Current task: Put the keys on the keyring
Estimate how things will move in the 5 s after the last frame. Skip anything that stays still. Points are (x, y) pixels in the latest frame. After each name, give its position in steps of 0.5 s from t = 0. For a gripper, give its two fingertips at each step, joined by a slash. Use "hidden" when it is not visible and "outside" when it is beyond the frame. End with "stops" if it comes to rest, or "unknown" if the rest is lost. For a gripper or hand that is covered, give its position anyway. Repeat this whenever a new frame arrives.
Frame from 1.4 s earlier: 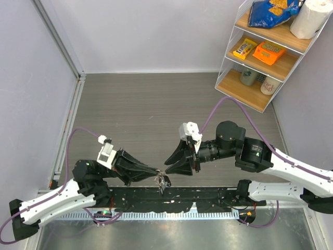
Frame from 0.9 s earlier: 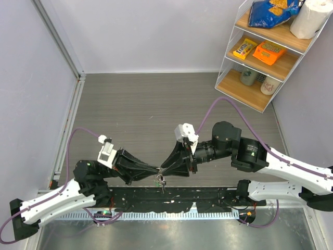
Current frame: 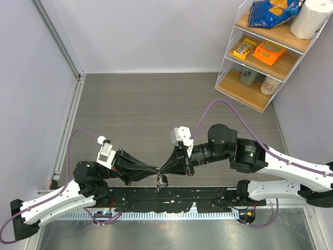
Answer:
robot's left gripper: (157, 169)/(157, 169) (159, 168)/(158, 170) (162, 169)/(161, 174) (162, 174)/(162, 174) (159, 176)/(159, 176) (155, 175)/(155, 175) (155, 171)/(155, 171) (154, 169)/(154, 169) (153, 167)/(153, 167) (154, 163)/(153, 168) (154, 161)/(153, 168)
robot's right gripper: (160, 171)/(160, 171) (162, 172)/(162, 171) (162, 173)/(162, 172) (163, 173)/(163, 173) (168, 174)/(167, 165) (161, 172)/(160, 165) (159, 174)/(158, 167) (156, 171)/(155, 167) (154, 169)/(154, 168) (155, 169)/(155, 168) (158, 171)/(158, 171)

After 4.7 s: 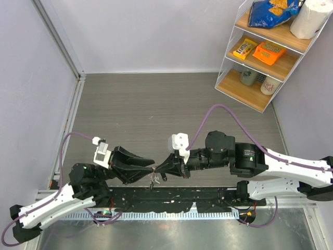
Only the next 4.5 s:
metal keyring with keys and tags: (156, 178) (158, 182) (161, 186) (173, 203) (176, 207) stops
robot's left gripper: (153, 161)/(153, 168) (154, 162)/(154, 169) (159, 170)/(157, 177) (155, 171)/(154, 176) (155, 163)/(156, 171) (157, 169)/(160, 176) (158, 172)/(162, 177) (158, 173)/(162, 178) (158, 172)/(162, 177) (149, 158)/(158, 168)
robot's right gripper: (156, 170)/(156, 169) (158, 172)/(158, 171) (156, 170)/(156, 170) (158, 168)/(158, 168) (175, 181)/(178, 172) (186, 197)/(191, 189) (184, 197)/(191, 190) (182, 192)/(188, 187) (179, 185)/(188, 179) (178, 141)/(197, 132)

